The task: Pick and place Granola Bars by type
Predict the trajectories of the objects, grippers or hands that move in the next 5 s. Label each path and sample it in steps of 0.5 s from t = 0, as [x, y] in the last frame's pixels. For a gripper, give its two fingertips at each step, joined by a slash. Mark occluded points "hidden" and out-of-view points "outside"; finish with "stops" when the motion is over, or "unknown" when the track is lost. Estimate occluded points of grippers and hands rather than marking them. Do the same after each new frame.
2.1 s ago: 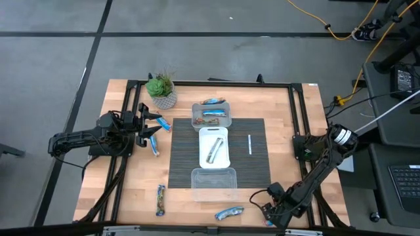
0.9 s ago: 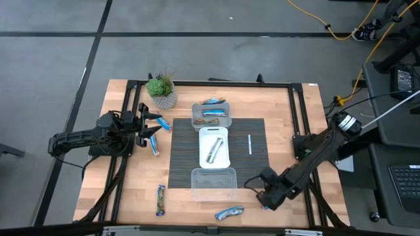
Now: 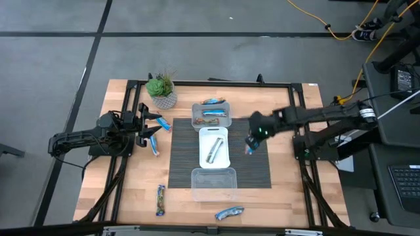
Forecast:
blue and orange granola bar: [249, 147] [245, 106] [233, 96] [219, 108] [217, 112] [214, 112] [209, 116] [207, 118] stops
robot's right gripper: [251, 136]/[252, 136] [244, 102]/[244, 101] [231, 91]/[232, 90] [216, 104]/[216, 102] [213, 106]/[213, 105] [213, 106]/[213, 104] [213, 109]/[213, 102] [218, 107]/[218, 98] [239, 138]/[237, 130] [244, 179]/[243, 170] [248, 207]/[246, 198]

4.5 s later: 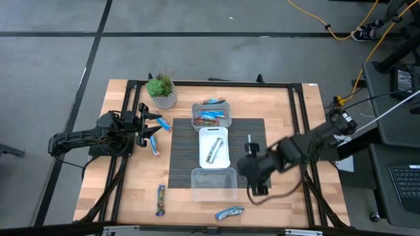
teal and silver granola bar: [229, 212] [229, 212] [229, 212] [229, 212] [231, 214] [234, 215] [240, 210] [252, 195] [257, 171] [240, 145] [220, 134]
robot's right gripper: [244, 179]/[243, 170] [248, 207]/[246, 198] [244, 220]/[242, 209] [245, 218]/[242, 203] [239, 214]/[237, 201] [240, 212]/[238, 202] [250, 219]/[250, 217] [261, 208]/[261, 207] [273, 176]/[273, 175] [251, 147]/[251, 146] [231, 132]/[231, 131]

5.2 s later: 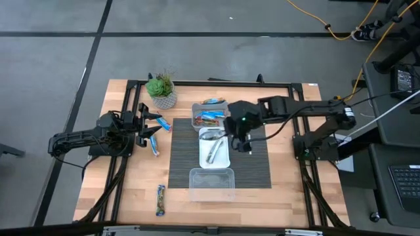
teal and silver granola bar: [215, 134] [213, 165] [208, 175] [209, 179] [207, 187] stops
robot's left gripper: [162, 117]/[162, 126] [162, 117]/[162, 126] [162, 117]/[162, 126] [162, 117]/[162, 126] [162, 117]/[162, 126] [162, 116]/[162, 125] [159, 113]/[157, 120] [156, 122]/[152, 128] [182, 157]/[181, 161] [177, 193]/[180, 195] [173, 205]/[177, 206]
robot's right gripper: [225, 135]/[224, 134] [224, 163]/[224, 162] [219, 172]/[219, 171] [220, 180]/[220, 179] [221, 182]/[219, 175] [215, 156]/[216, 148] [229, 140]/[231, 132] [243, 129]/[243, 121] [249, 108]/[250, 100] [251, 102]/[251, 94] [251, 101]/[250, 93]

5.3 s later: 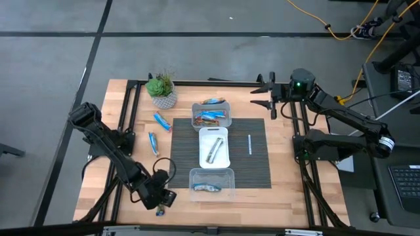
dark nut granola bar with silver back: [160, 200] [160, 200] [160, 200] [160, 200] [159, 196] [166, 176] [181, 165] [195, 154] [202, 157] [204, 171] [206, 182]
robot's left gripper: [165, 199]/[170, 201] [150, 196]/[157, 199] [154, 193]/[165, 199] [155, 192]/[163, 196] [158, 193]/[159, 193] [167, 165]/[167, 165] [174, 136]/[174, 136] [196, 140]/[196, 140] [210, 149]/[210, 149] [207, 165]/[207, 165] [214, 176]/[214, 177]

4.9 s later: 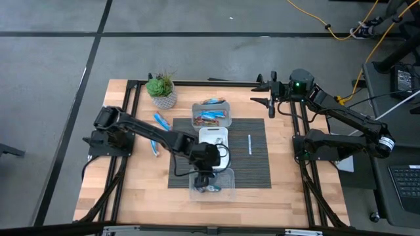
dark nut granola bar with silver back: [206, 182] [208, 184] [210, 186] stops
robot's left gripper: [214, 176]/[214, 176] [214, 175]/[214, 177] [210, 176]/[209, 183] [185, 154]/[187, 163] [170, 139]/[174, 148] [142, 136]/[150, 139] [144, 139]/[153, 139] [150, 141]/[159, 140] [151, 146]/[161, 145] [155, 147]/[161, 146] [159, 147]/[159, 147]

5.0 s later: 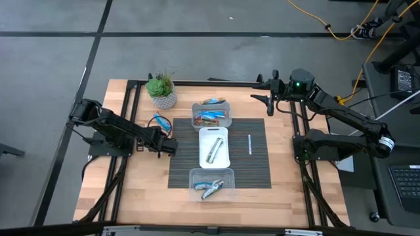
blue and orange granola bar: hidden hidden [191, 115] [195, 109] [205, 107] [214, 105] [219, 109] [224, 113] [223, 117] [218, 119] [215, 121]
robot's left gripper: [159, 147]/[159, 147] [172, 145]/[172, 145] [191, 122]/[191, 122] [195, 115]/[195, 115] [204, 113]/[204, 113] [212, 111]/[212, 111] [218, 119]/[218, 119] [220, 127]/[220, 127] [218, 137]/[218, 137] [213, 144]/[213, 144] [214, 145]/[214, 145]

